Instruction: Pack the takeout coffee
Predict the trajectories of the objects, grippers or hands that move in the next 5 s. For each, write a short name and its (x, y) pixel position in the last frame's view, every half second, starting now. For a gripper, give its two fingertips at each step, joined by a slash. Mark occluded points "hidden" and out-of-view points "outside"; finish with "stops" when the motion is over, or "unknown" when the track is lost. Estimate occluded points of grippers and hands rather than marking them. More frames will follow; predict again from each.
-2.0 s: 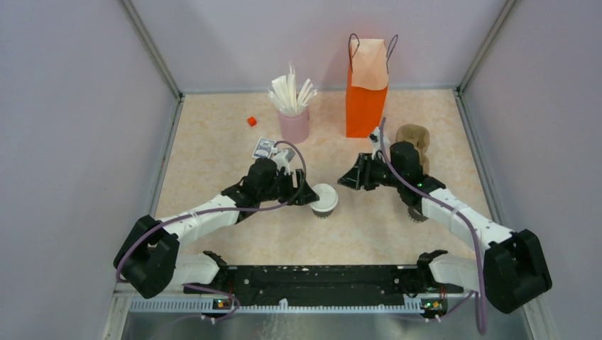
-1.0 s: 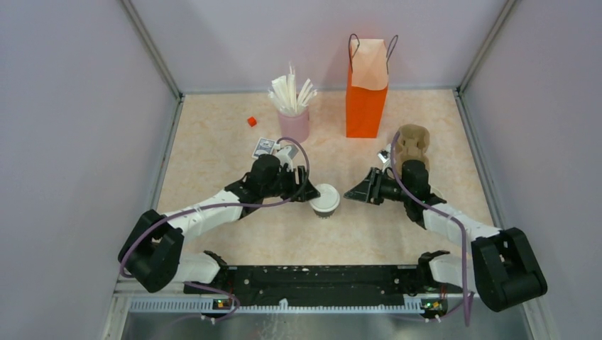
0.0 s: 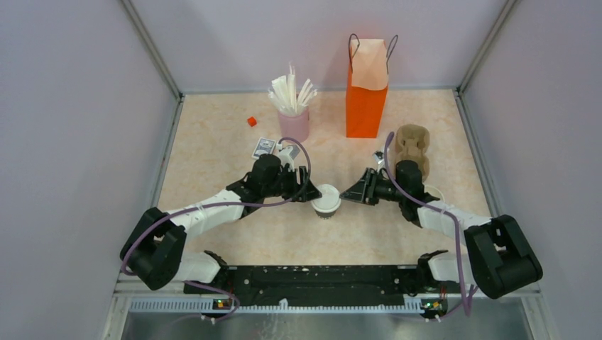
dark coffee cup with white lid: (325, 201) (325, 201) (326, 201) (327, 201) (328, 201) (328, 201) (328, 201) (328, 201) (328, 201) (328, 201) (341, 200)
robot's left gripper: (309, 193)/(321, 194) (309, 194)/(321, 195) (310, 194)/(321, 195) (312, 194)/(322, 195) (309, 192)/(325, 193) (277, 173)/(300, 176) (250, 178)/(275, 183) (243, 182)/(269, 188) stops
robot's right gripper: (340, 195)/(343, 196) (340, 196)/(343, 197) (341, 196)/(343, 197) (342, 195)/(344, 195) (343, 173)/(352, 171) (331, 184)/(350, 176) (316, 198)/(338, 184) (313, 201)/(336, 184) (313, 202)/(335, 185) (314, 201)/(335, 185) (322, 199)/(343, 186)

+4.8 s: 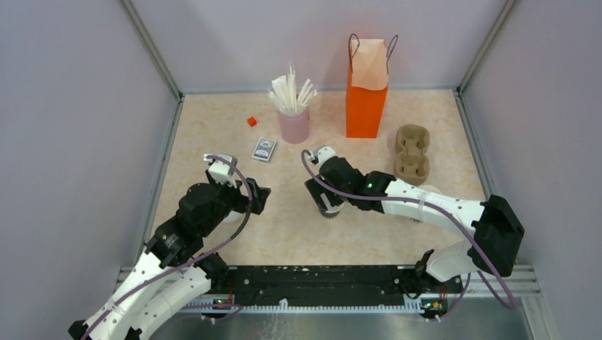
dark coffee cup with white lid: (329, 201) (354, 199) (374, 197) stops
orange paper bag: (367, 89) (367, 89) (367, 89) (367, 89) (367, 89) (367, 89) (369, 91) (378, 75) (343, 117) (310, 165) (309, 176)
robot's left gripper: (243, 182)/(269, 189) (243, 182)/(269, 189) (244, 182)/(269, 189) (244, 182)/(269, 189) (245, 183)/(270, 190) (246, 183)/(271, 191) (246, 184)/(272, 190) (244, 183)/(270, 189) (229, 176)/(257, 177) (222, 175)/(251, 175) (226, 180)/(254, 181)
robot's right gripper: (317, 201)/(338, 186) (344, 197)/(367, 188) (362, 194)/(391, 189) (366, 134)/(395, 133) (377, 79)/(401, 80) (379, 71)/(388, 71) (387, 69)/(387, 69) (404, 53)/(404, 53) (372, 88)/(372, 88) (327, 146)/(327, 146) (327, 159)/(330, 158)

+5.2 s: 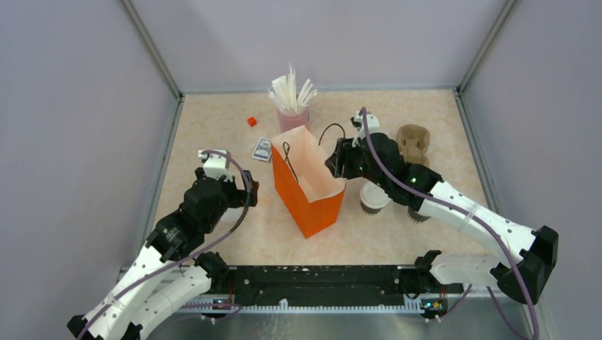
brown pulp cup carrier: (412, 153) (412, 153) (412, 153) (412, 153) (412, 153) (412, 153) (412, 153) (412, 153) (416, 142) (402, 113) (349, 105)
robot's left gripper: (228, 181)/(257, 183) (231, 180)/(259, 185) (233, 181)/(260, 187) (236, 182)/(263, 188) (235, 182)/(263, 188) (235, 182)/(262, 187) (235, 182)/(262, 188) (235, 182)/(262, 188) (235, 182)/(262, 188) (236, 183)/(263, 188) (242, 175)/(265, 180)
robot's right gripper: (326, 161)/(339, 159) (350, 129)/(372, 122) (403, 123)/(427, 124) (406, 151)/(418, 152) (409, 147)/(421, 148) (408, 146)/(421, 147) (408, 148)/(420, 149) (409, 149)/(418, 150) (412, 139)/(420, 140) (406, 113)/(414, 113) (345, 99)/(353, 96)

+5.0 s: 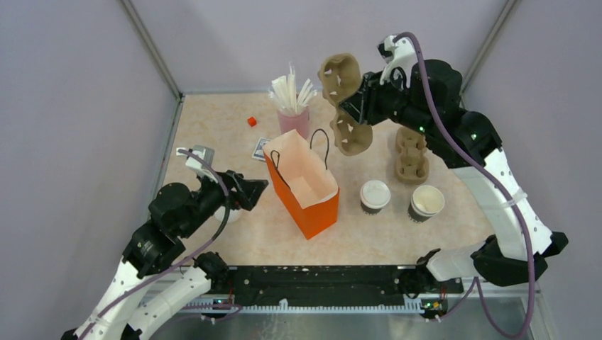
brown pulp cup carrier: (345, 104) (309, 123) (298, 143) (301, 153) (302, 167) (303, 169) (303, 174) (299, 170) (296, 165) (298, 164) (301, 170)
robot's left gripper: (244, 174)/(267, 180) (250, 169)/(269, 172) (266, 162)/(280, 160) (276, 162)/(276, 162) (275, 163)/(275, 163) (273, 165)/(273, 165) stops
robot's right gripper: (341, 102)/(350, 99) (305, 122)/(312, 117) (293, 141)/(301, 138) (296, 153)/(304, 149) (297, 164)/(304, 160) (297, 168)/(304, 163) (296, 175)/(304, 170) (290, 168)/(297, 163) (287, 164)/(295, 159) (288, 160)/(295, 156) (293, 169)/(300, 164)

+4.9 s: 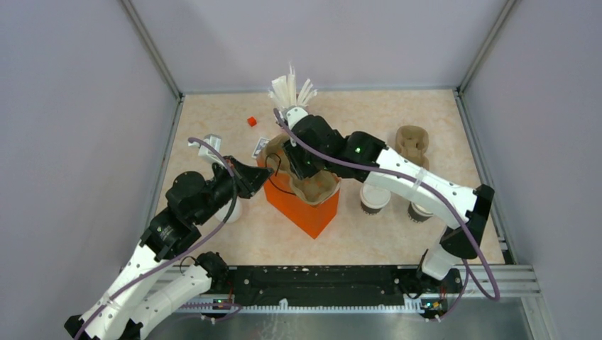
brown pulp cup carrier: (301, 169) (298, 175) (301, 182) (300, 190) stops
robot's left gripper: (272, 169)/(272, 169) (269, 174)/(269, 174) (264, 179)/(274, 179) (247, 188)/(268, 187) (239, 178)/(259, 186) (245, 148)/(273, 155) (254, 118)/(279, 120) (259, 148)/(279, 153) (272, 146)/(273, 146) (273, 142)/(274, 142) (263, 143)/(272, 141)
robot's right gripper: (293, 168)/(300, 163) (293, 176)/(299, 170) (291, 183)/(304, 172) (287, 168)/(302, 155) (305, 173)/(321, 157) (331, 190)/(347, 176) (334, 192)/(348, 183) (356, 179)/(376, 176) (367, 180)/(393, 183) (361, 189)/(387, 187) (363, 186)/(389, 183)

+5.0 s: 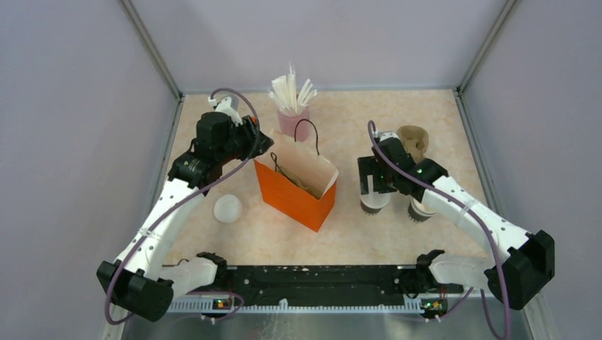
dark coffee cup with white lid: (374, 197) (374, 197) (374, 197) (374, 197) (374, 197) (373, 196) (376, 180) (370, 140) (332, 145) (320, 147) (331, 157)
orange paper bag: (296, 181) (295, 182) (295, 182) (294, 182) (294, 182) (294, 182) (294, 182) (294, 182) (302, 180) (306, 172) (317, 173)
robot's left gripper: (262, 144)/(272, 141) (241, 148)/(264, 145) (232, 148)/(257, 144) (231, 145)/(256, 143) (231, 145)/(256, 143) (231, 145)/(256, 143) (238, 142)/(263, 141) (254, 143)/(266, 144) (273, 139)/(273, 139) (281, 129)/(281, 129) (288, 130)/(288, 130)
robot's right gripper: (363, 186)/(389, 183) (362, 191)/(388, 186) (363, 189)/(388, 181) (361, 192)/(386, 183) (363, 198)/(387, 188) (363, 196)/(385, 187) (367, 177)/(389, 168) (371, 139)/(396, 132) (338, 151)/(357, 133) (324, 152)/(343, 134) (330, 162)/(348, 143)

